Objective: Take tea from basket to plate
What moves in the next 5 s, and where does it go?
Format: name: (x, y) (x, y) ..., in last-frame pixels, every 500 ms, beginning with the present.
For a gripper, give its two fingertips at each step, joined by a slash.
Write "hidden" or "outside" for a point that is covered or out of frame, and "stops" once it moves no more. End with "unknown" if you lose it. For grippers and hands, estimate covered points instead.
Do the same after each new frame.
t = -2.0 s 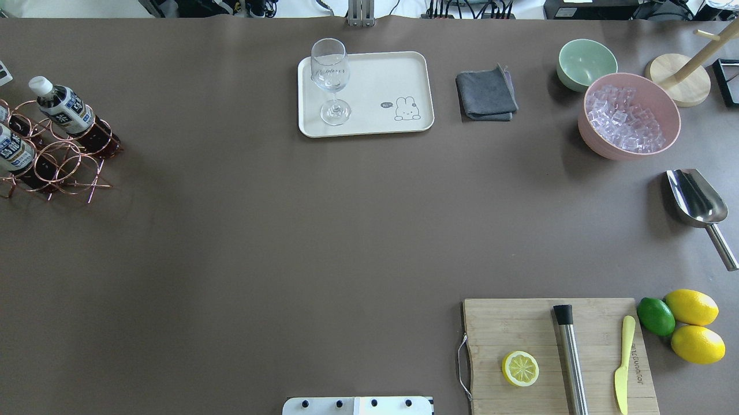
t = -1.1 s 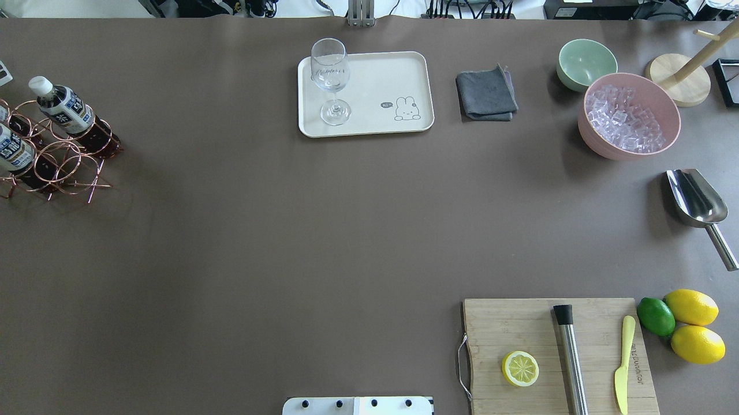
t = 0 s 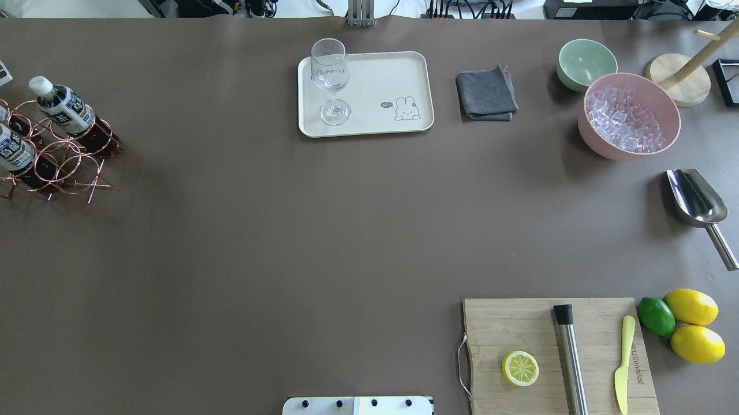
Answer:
copper wire bottle basket: (44, 152) (44, 152) (44, 152) (44, 152) (44, 152) (44, 152) (42, 156) (49, 159) (94, 180) (172, 216) (243, 221)
tea bottle with white cap: (76, 118) (76, 118) (76, 118) (75, 118) (74, 118) (74, 118) (74, 119) (85, 121) (142, 135) (228, 174) (290, 173)
tea bottle with white cap: (17, 154) (17, 154) (17, 154) (17, 154) (17, 154) (17, 154) (14, 158) (21, 163) (73, 187) (163, 231) (238, 240)
tea bottle with white cap: (3, 119) (3, 119) (3, 119) (3, 119) (3, 119) (3, 119) (1, 125) (3, 126) (28, 136) (110, 179) (179, 195)
robot's left gripper: outside outside outside outside outside outside outside outside outside (98, 136)/(98, 119) (172, 164)/(170, 147)
robot's right gripper: outside outside outside (660, 160)/(696, 146) (586, 160)/(621, 145) (576, 161)/(610, 144) (576, 159)/(610, 143) (577, 160)/(611, 143) (571, 160)/(605, 142) (571, 160)/(605, 140) (576, 156)/(609, 134)

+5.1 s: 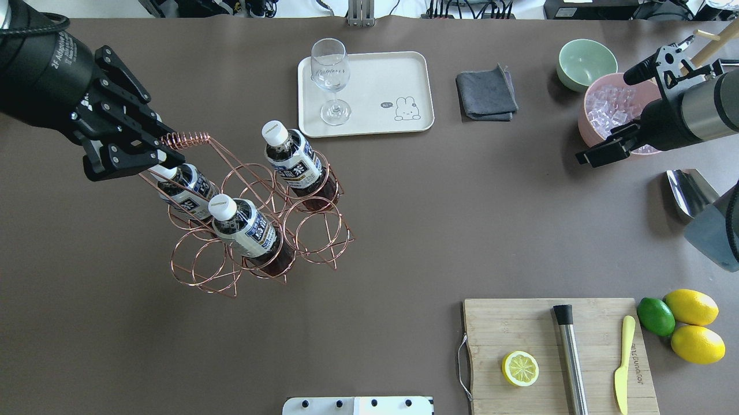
copper wire bottle basket: (257, 218) (261, 208) (295, 194) (297, 204) (331, 218) (352, 225) (331, 227) (363, 227) (358, 230) (345, 227) (361, 230)
tea bottle with white cap: (300, 167) (314, 168) (342, 147) (347, 164) (379, 180) (397, 187) (379, 196) (408, 188) (408, 199) (393, 194) (404, 194)
tea bottle with white cap: (252, 236) (261, 228) (294, 210) (297, 220) (329, 234) (352, 240) (331, 244) (361, 242) (355, 246) (343, 243) (361, 248)
tea bottle with white cap: (192, 194) (201, 186) (236, 171) (244, 179) (280, 193) (302, 198) (281, 199) (313, 202) (312, 201) (297, 198) (308, 207)
robot's left gripper: (177, 163)/(175, 146) (223, 141)/(222, 125) (248, 132)/(246, 117) (287, 155)/(287, 140) (306, 162)/(306, 148) (333, 178)/(332, 164) (336, 181)/(335, 167) (336, 180)/(335, 167) (337, 180)/(336, 166) (342, 180)/(341, 166) (347, 185)/(345, 172)
robot's right gripper: (578, 157)/(611, 135) (578, 158)/(611, 136) (578, 159)/(611, 137) (577, 162)/(610, 140) (579, 165)/(611, 142) (580, 166)/(613, 144) (582, 167)/(614, 145) (582, 168)/(614, 146) (581, 168)/(611, 146) (578, 167)/(606, 144) (562, 160)/(591, 137)

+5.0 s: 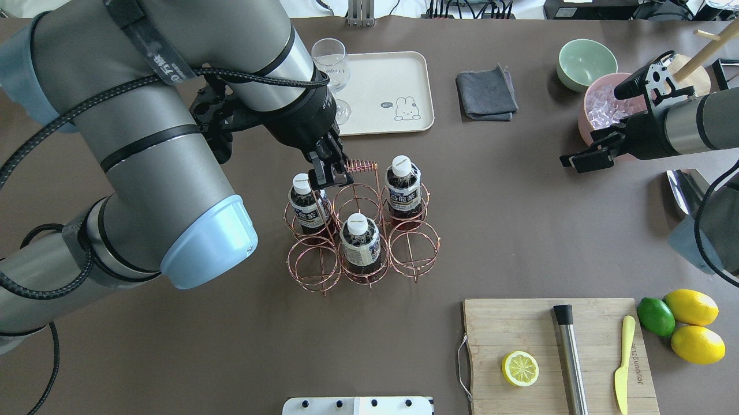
robot's right gripper: (563, 161)/(592, 138) (550, 147)/(578, 124) (507, 137)/(534, 112) (460, 154)/(487, 126) (426, 191)/(453, 160) (421, 193)/(448, 162) (416, 178)/(443, 152) (396, 179)/(425, 153) (390, 189)/(418, 164) (394, 188)/(419, 165) (400, 176)/(424, 154)

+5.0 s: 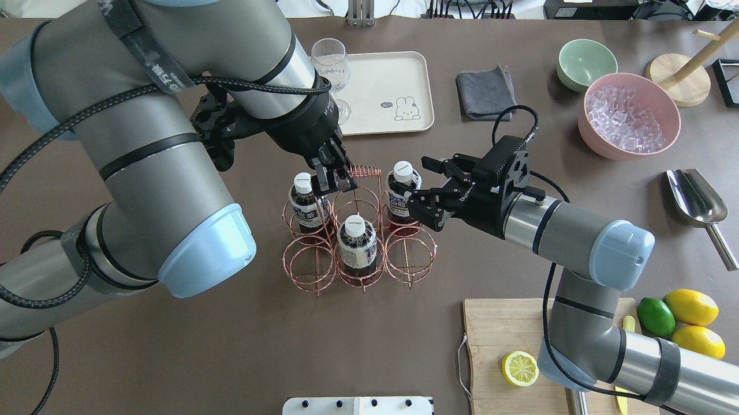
copper wire bottle basket: (359, 232) (359, 232) (359, 231) (360, 231) (358, 233) (360, 232) (360, 231) (361, 229) (358, 229) (336, 222) (297, 201)
tea bottle with white cap: (403, 198) (403, 198) (403, 197) (404, 196) (403, 197) (405, 195) (408, 191) (419, 156) (439, 123) (462, 88) (470, 62)
tea bottle with white cap: (358, 250) (358, 249) (359, 249) (360, 248) (357, 250) (359, 249) (359, 248) (363, 247) (357, 245) (333, 240) (294, 217)
tea bottle with white cap: (307, 207) (307, 207) (307, 207) (308, 207) (307, 207) (307, 209) (307, 209) (307, 210) (303, 208) (282, 203) (237, 182)
robot's left gripper: (351, 190)/(349, 177) (351, 190)/(349, 177) (351, 190)/(350, 177) (351, 191)/(349, 177) (351, 191)/(349, 178) (351, 191)/(349, 178) (351, 191)/(349, 178) (351, 191)/(349, 178) (350, 190)/(348, 176) (299, 183)/(298, 169) (221, 142)/(219, 127)
robot's right gripper: (400, 177)/(424, 154) (396, 172)/(420, 150) (391, 172)/(415, 151) (391, 169)/(408, 155) (394, 172)/(406, 161) (396, 172)/(409, 160) (404, 160)/(417, 147) (416, 126)/(430, 113) (437, 82)/(453, 70) (460, 45)/(476, 36) (472, 6)/outside

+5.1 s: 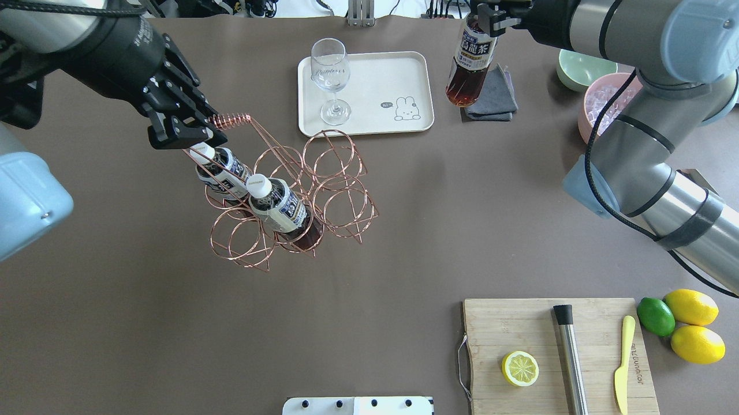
copper wire bottle basket: (289, 196) (192, 177) (140, 173) (58, 178) (44, 165) (37, 146) (28, 98) (29, 89) (42, 87) (53, 87) (69, 99)
tea bottle with white cap: (472, 56) (456, 30) (444, 20) (419, 42) (415, 54) (411, 64) (403, 74) (400, 76) stops
tea bottle with white cap: (285, 212) (190, 193) (129, 189) (24, 189) (14, 176) (10, 157) (5, 106) (7, 97) (20, 92) (27, 91) (43, 105)
tea bottle with white cap: (227, 178) (132, 151) (83, 143) (12, 142) (3, 133) (1, 117) (0, 78) hidden (1, 68) (4, 63) (23, 69)
robot's left gripper: (201, 135)/(199, 120) (91, 107)/(91, 92) outside outside outside outside outside outside outside outside outside
robot's right gripper: outside outside outside outside (416, 19)/(432, 17) (408, 26)/(424, 24) (402, 36)/(418, 33) (398, 38)/(415, 35) (387, 41)/(426, 35) (392, 35)/(436, 26) (457, 34)/(499, 23)

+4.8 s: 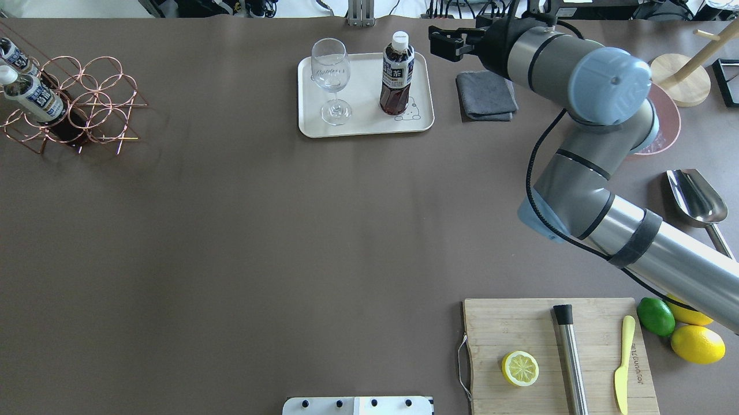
robot's right gripper: (433, 34)/(476, 23) (515, 44)/(553, 35) (627, 97)/(660, 94) (713, 156)/outside (738, 167)/outside outside outside outside stops

